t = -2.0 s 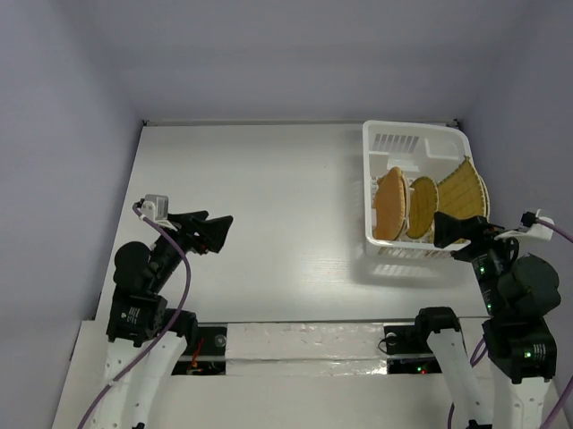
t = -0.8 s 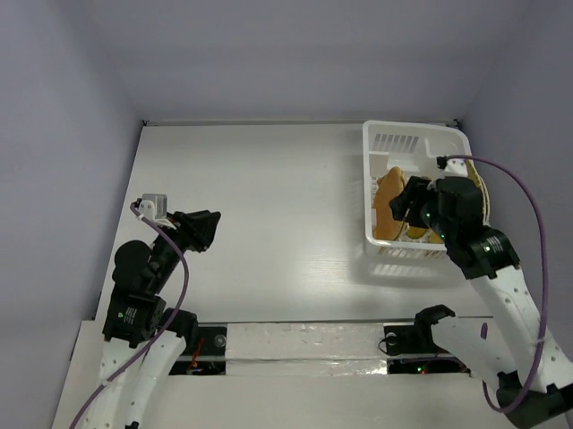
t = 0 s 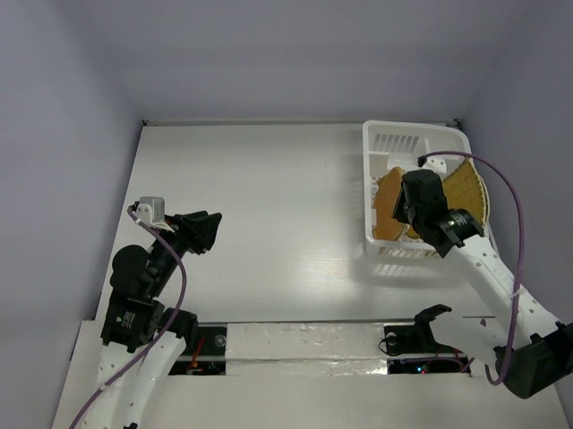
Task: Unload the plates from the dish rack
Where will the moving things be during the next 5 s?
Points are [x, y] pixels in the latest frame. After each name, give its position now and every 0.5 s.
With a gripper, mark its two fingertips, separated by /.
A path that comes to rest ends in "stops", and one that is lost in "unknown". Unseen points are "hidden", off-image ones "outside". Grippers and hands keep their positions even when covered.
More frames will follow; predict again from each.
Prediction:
orange rounded-square woven plate: [389, 204] [389, 206] [394, 185] [342, 168] [268, 195] [256, 207] [259, 212] stops
right gripper: [397, 204]/[393, 217] [390, 211]/[389, 222] [405, 199]/[400, 208] [360, 173]/[362, 184] [285, 192]/[289, 200] [276, 206]/[280, 214] [277, 217]/[288, 223] [346, 179]/[345, 198] [378, 201]/[394, 206] [379, 193]/[391, 196] [383, 190]/[391, 192]

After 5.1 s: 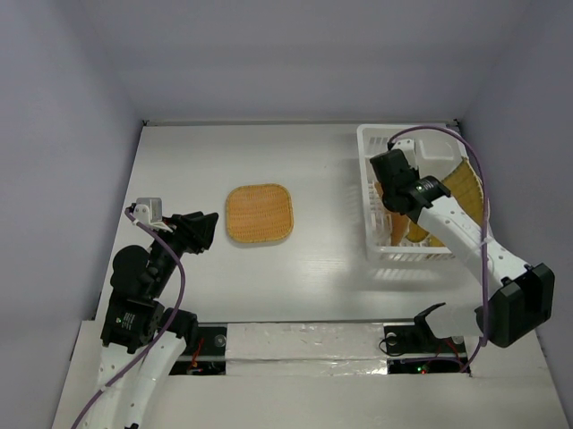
orange fan-shaped woven plate: [395, 206] [410, 176] [312, 166] [288, 184] [263, 203] [259, 209] [262, 210] stops
right gripper: [383, 190]/[391, 192] [406, 183]/[412, 188] [339, 167]/[343, 181] [312, 185]/[319, 196] [284, 203]/[295, 211] [273, 209]/[289, 218] [278, 213]/[296, 220] [327, 209]/[343, 216] [410, 192]/[427, 206] [413, 200]/[429, 206] [416, 204]/[425, 206]

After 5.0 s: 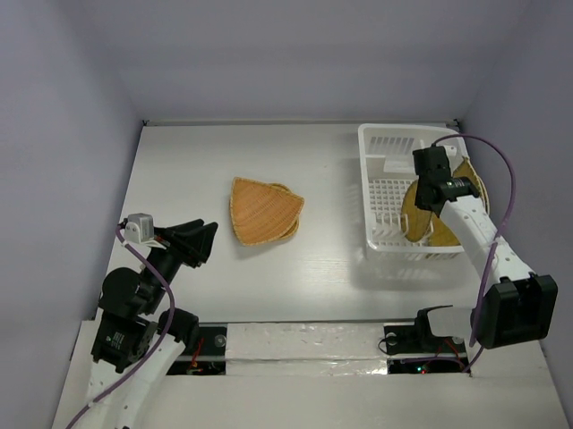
small round bamboo plate: [418, 210] [426, 196] [374, 196] [313, 204] [266, 210] stops
right gripper: [416, 204]/[424, 206] [424, 194]/[432, 197] [378, 195]/[385, 200] [323, 201]/[331, 206] [277, 206]/[292, 213] [312, 200]/[326, 207] [347, 195]/[360, 200] [453, 191]/[467, 204] [460, 200]/[475, 210] [457, 202]/[474, 213] [461, 209]/[475, 219]

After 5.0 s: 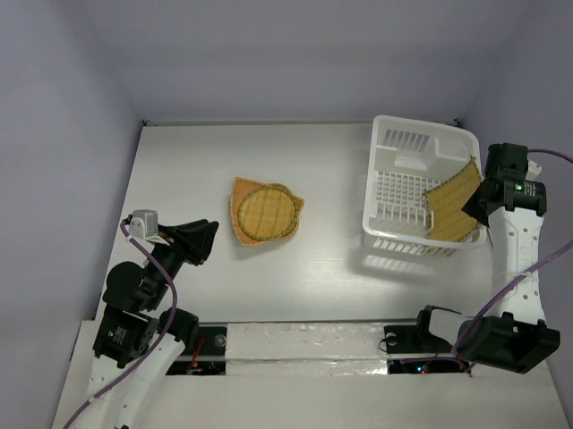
large square bamboo plate: [456, 204] [454, 202] [453, 201] [458, 196] [452, 161] [379, 135] [265, 173] [258, 192] [262, 201] [261, 202] [262, 208]
right gripper: [461, 209]/[475, 219] [464, 211]/[473, 218] [458, 213]/[467, 220] [461, 210]/[468, 216] [460, 187]/[466, 197] [398, 171]/[404, 183] [291, 194]/[301, 200] [280, 210]/[296, 218] [280, 215]/[301, 228] [271, 218]/[292, 223] [286, 230]/[302, 231]

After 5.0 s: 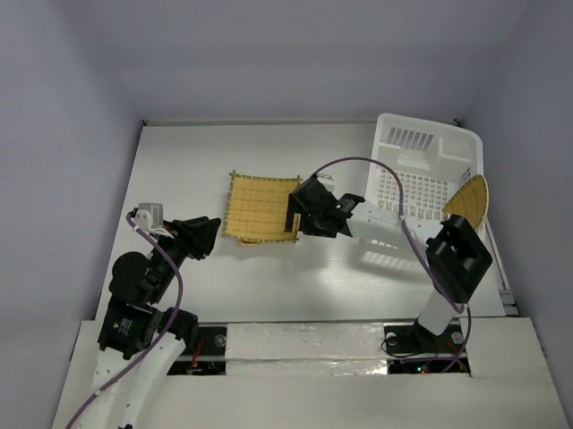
scoop-shaped bamboo plate: [466, 208] [466, 208] [466, 208] [464, 206] [461, 203] [458, 199] [393, 191] [302, 184] [260, 188] [257, 195] [261, 199]
right gripper: [286, 231]/[303, 231] [402, 189]/[416, 202] [452, 188]/[467, 204] [452, 193]/[467, 206] [445, 198]/[457, 207] [437, 202]/[448, 208] [390, 196]/[399, 202] [324, 184]/[333, 192] [286, 187]/[298, 194] [277, 193]/[292, 201] [281, 197]/[301, 202]

